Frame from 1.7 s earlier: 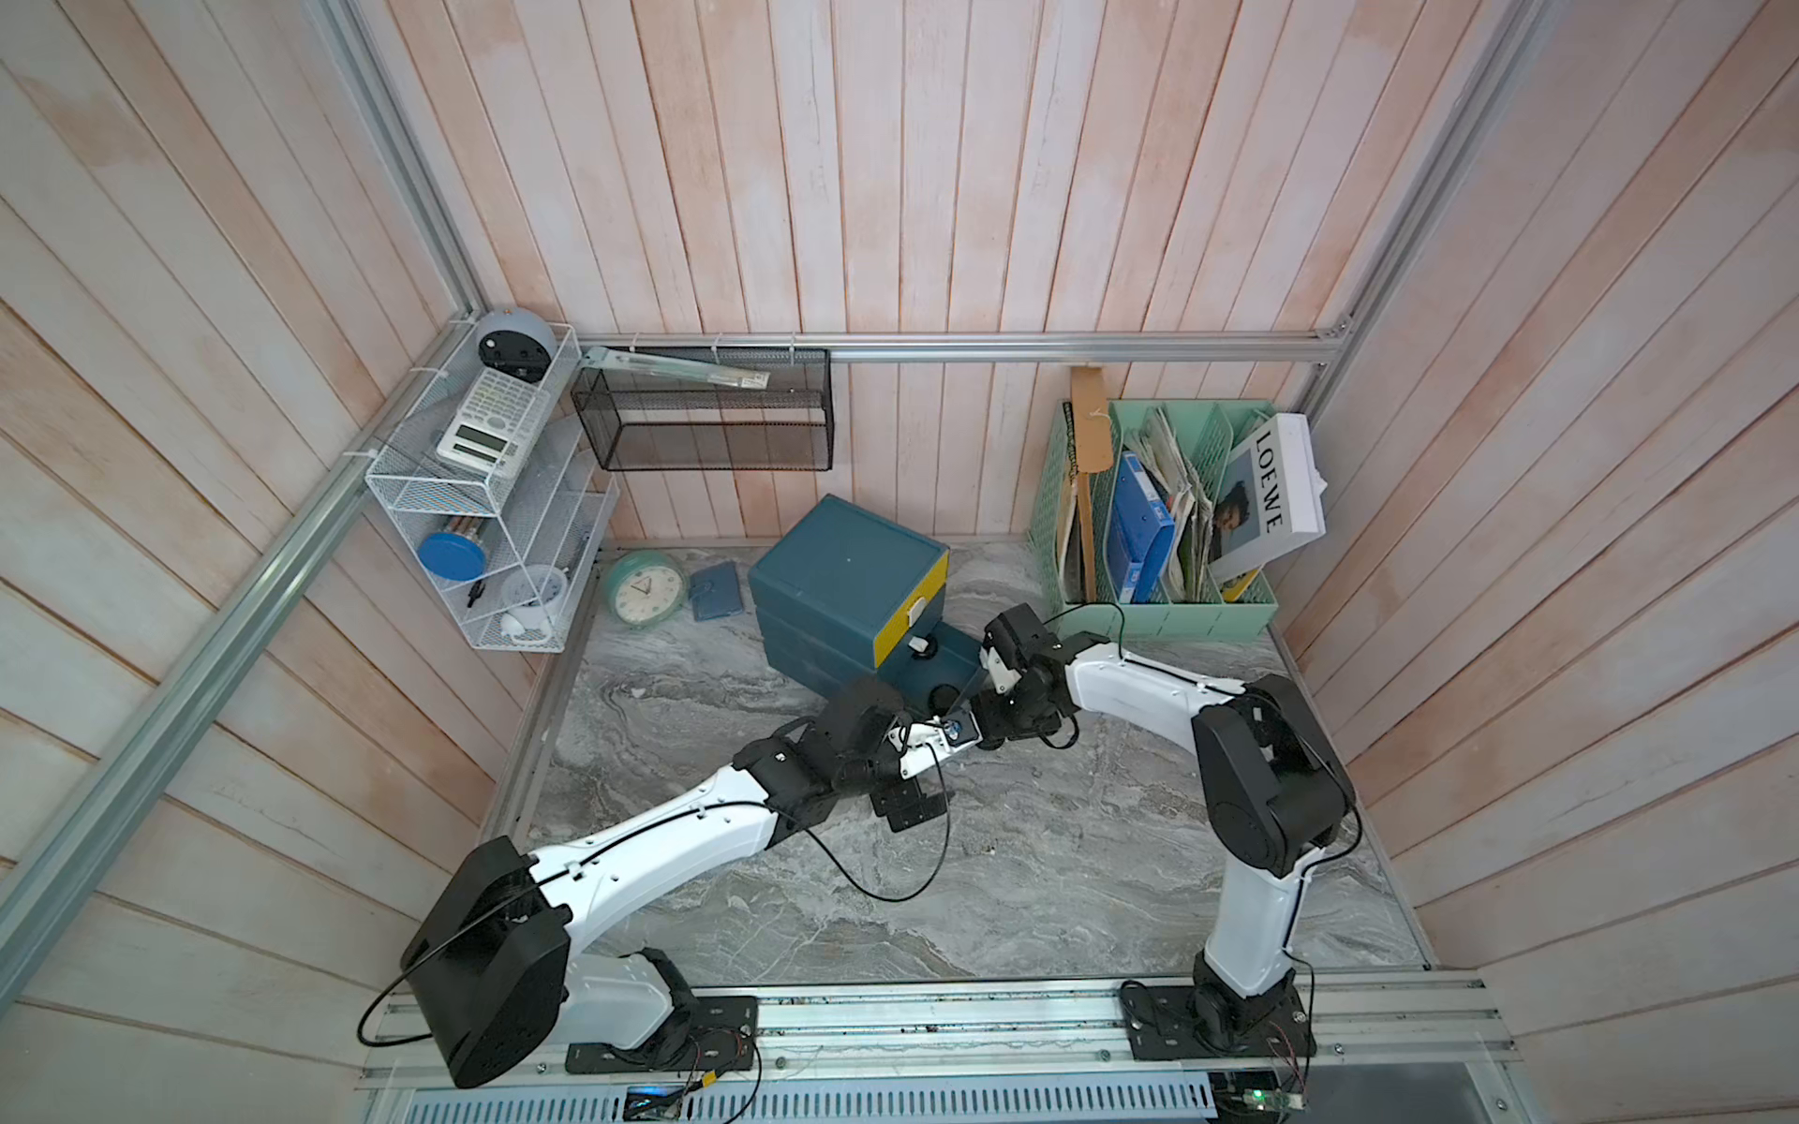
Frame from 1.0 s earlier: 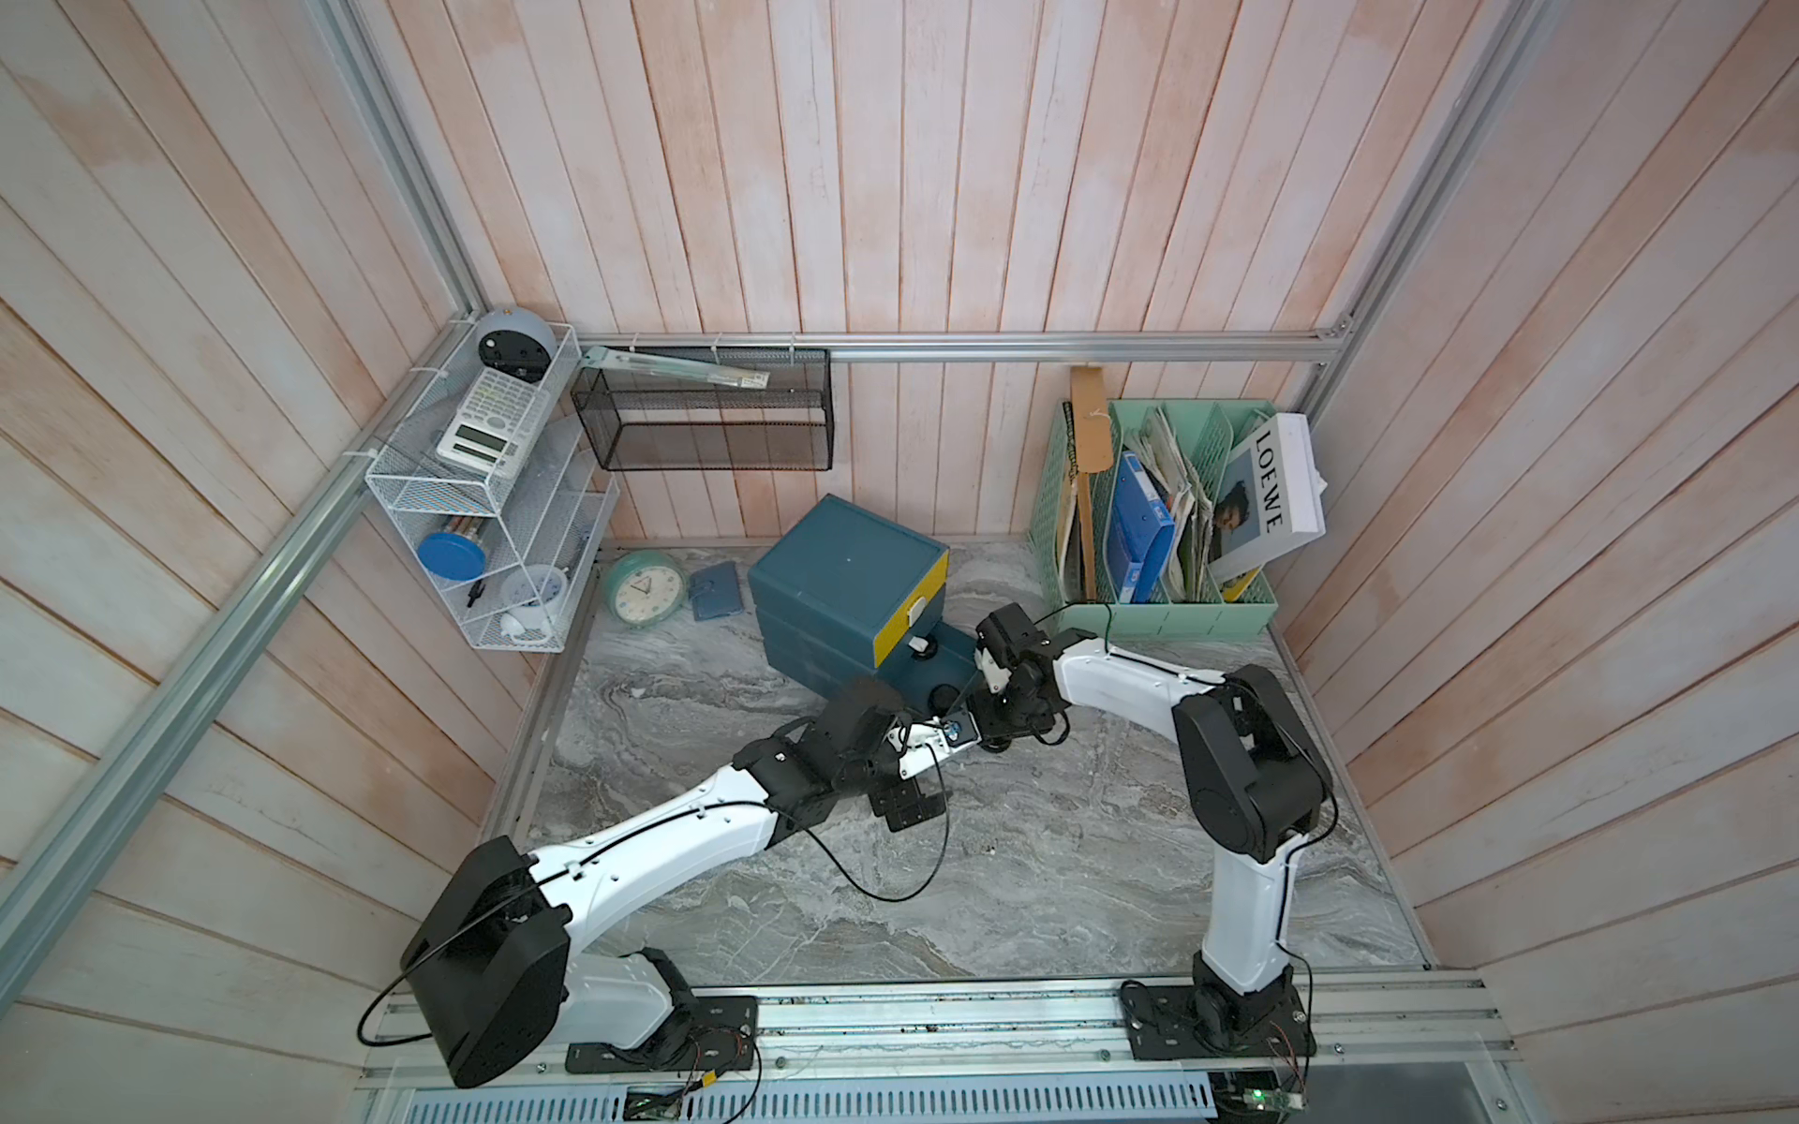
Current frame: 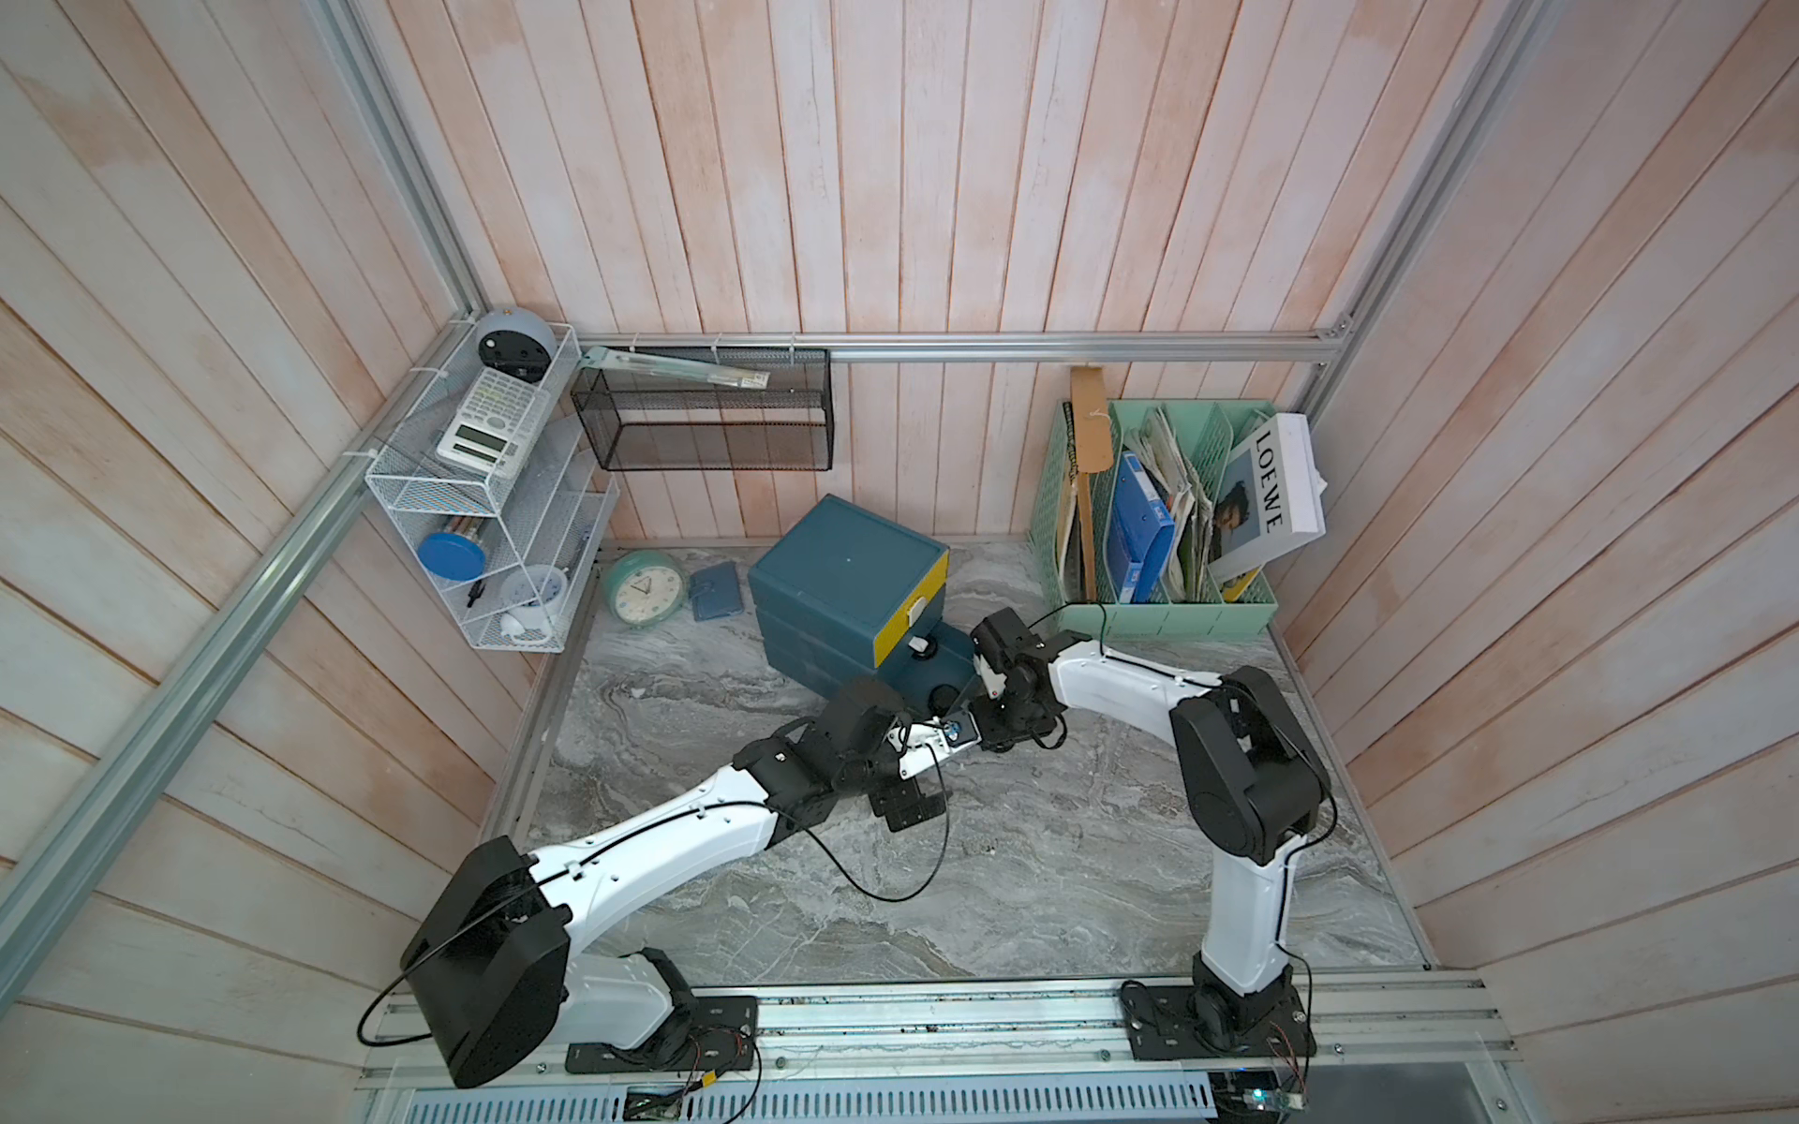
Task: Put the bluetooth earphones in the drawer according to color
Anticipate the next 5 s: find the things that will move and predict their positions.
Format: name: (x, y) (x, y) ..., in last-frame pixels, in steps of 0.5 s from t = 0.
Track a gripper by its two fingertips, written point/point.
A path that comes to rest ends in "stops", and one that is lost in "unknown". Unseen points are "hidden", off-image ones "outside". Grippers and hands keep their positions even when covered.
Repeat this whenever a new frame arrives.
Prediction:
robot's left gripper: (921, 719)/(947, 794) (916, 707)/(948, 779) (891, 657)/(938, 723) (872, 643)/(923, 704) (864, 639)/(917, 698) (864, 641)/(917, 699) (864, 641)/(916, 699) (864, 641)/(916, 699) (864, 640)/(917, 698) (842, 615)/(904, 662) (808, 590)/(875, 621)
robot's right gripper: (980, 740)/(1013, 732) (985, 729)/(1019, 722) (978, 688)/(1012, 681) (939, 655)/(972, 649) (927, 665)/(959, 662) (921, 670)/(952, 668) (920, 669)/(951, 667) (918, 670)/(952, 667) (918, 676)/(955, 673) (935, 661)/(962, 659) (981, 676)/(982, 676)

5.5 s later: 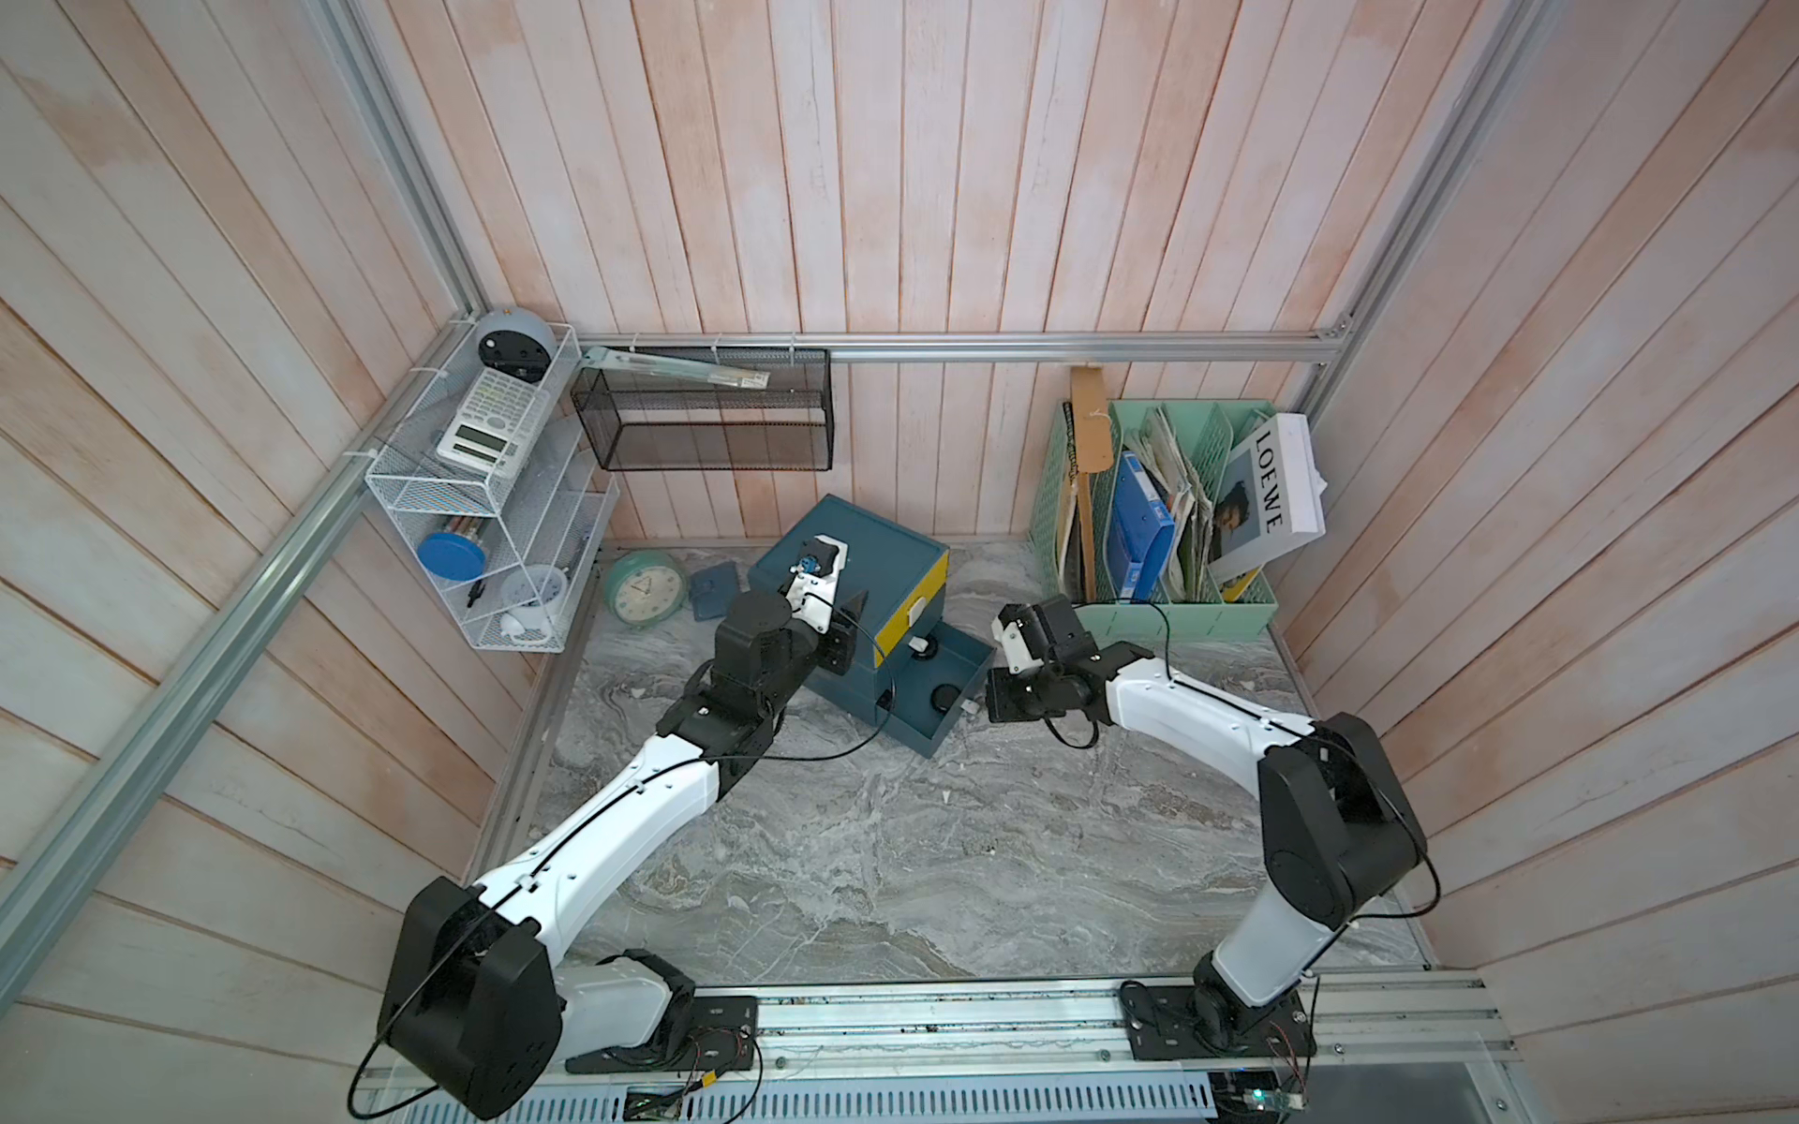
teal drawer: (925, 686) (925, 686) (925, 686) (923, 684) (914, 679) (905, 676) (897, 673) stops
robot's right gripper: (988, 702)/(989, 702) (990, 717)/(991, 717) (977, 708)/(979, 708) (964, 695)/(965, 695) (950, 688)/(952, 689) (935, 681)/(936, 681) (916, 676)/(917, 676) (908, 675)/(909, 675) (905, 674)/(907, 675) (910, 672)/(914, 674) (924, 650)/(950, 656)

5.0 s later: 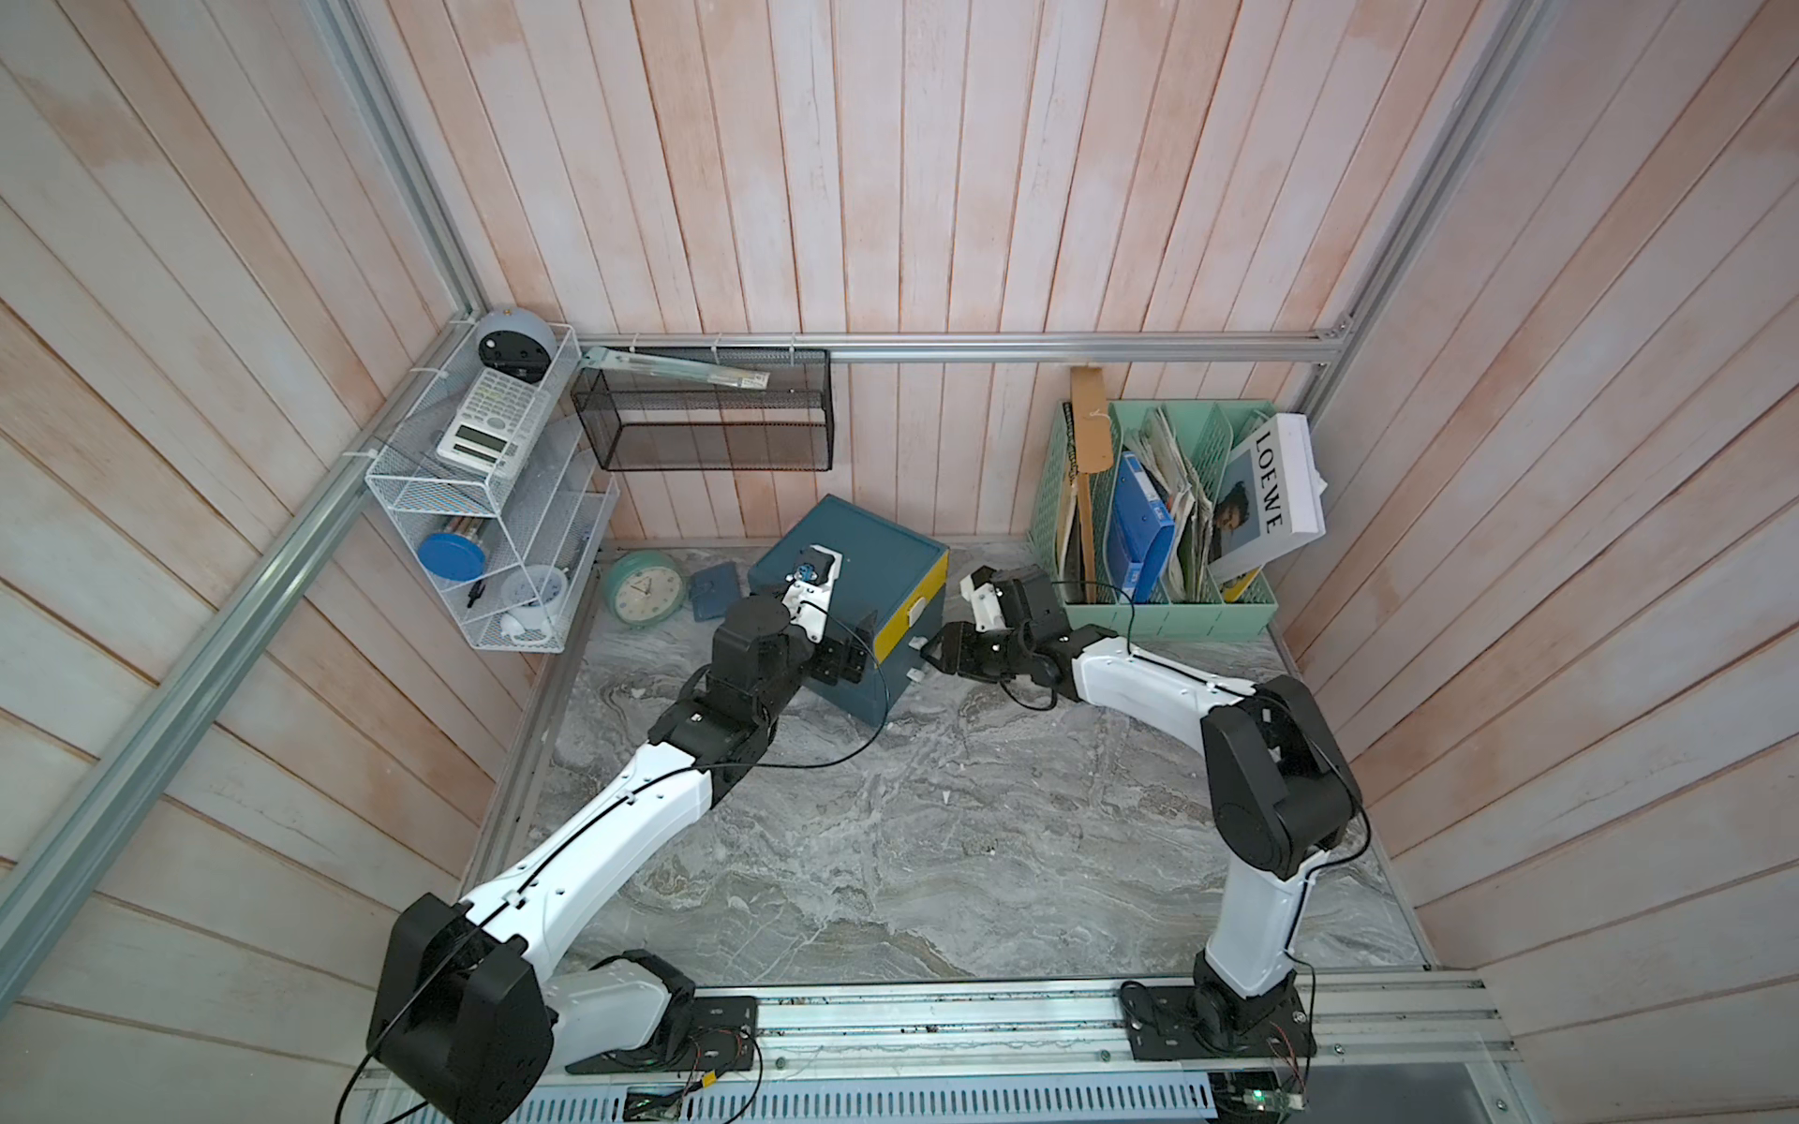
teal drawer cabinet with yellow front: (849, 601) (849, 601) (849, 601) (849, 601) (849, 602) (855, 607) (871, 619) (891, 626) (903, 625) stops
teal drawer: (888, 669) (888, 669) (888, 669) (888, 669) (888, 669) (890, 676) (895, 696) (900, 708) stops
robot's left gripper: (803, 586)/(873, 614) (801, 574)/(875, 600) (793, 583)/(868, 601) (788, 621)/(861, 630) (788, 624)/(859, 627) (794, 621)/(861, 623) (800, 616)/(866, 619) (816, 608)/(881, 613) (830, 599)/(893, 606) (816, 595)/(882, 604) (770, 587)/(846, 605)
robot's right gripper: (922, 651)/(946, 658) (954, 621)/(988, 625) (973, 540)/(1008, 541) (934, 513)/(961, 512) (899, 549)/(927, 542) (904, 561)/(928, 555) (924, 592)/(949, 587) (948, 620)/(971, 618) (953, 630)/(977, 629) (952, 634)/(983, 631) (979, 658)/(1019, 646)

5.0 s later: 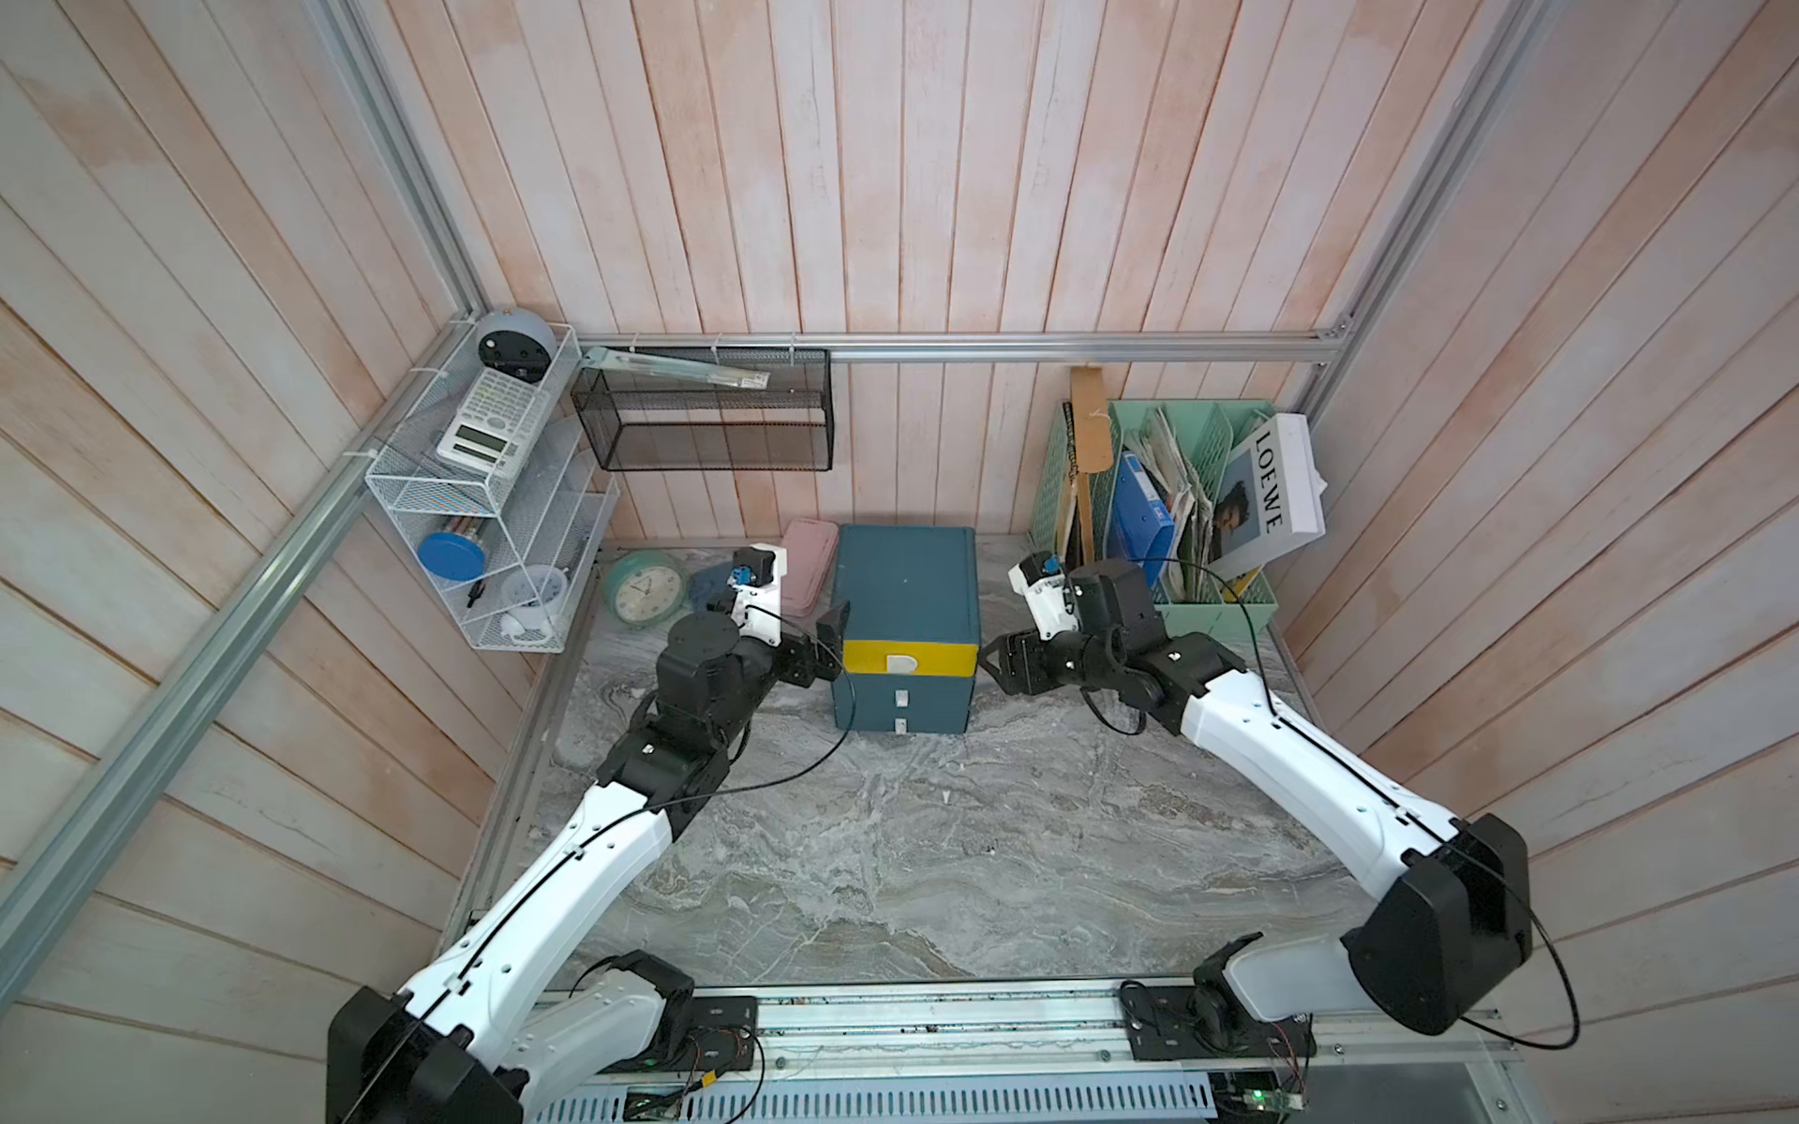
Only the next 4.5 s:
robot's left gripper: (770, 587)/(846, 605) (696, 658)/(778, 661) (655, 693)/(734, 676) (637, 696)/(711, 672) (612, 690)/(683, 662) (618, 680)/(689, 656) (627, 701)/(697, 679) stops
robot's right gripper: (979, 658)/(1019, 646) (1037, 657)/(1082, 647) (1103, 669)/(1167, 671) (1147, 666)/(1219, 682) stops

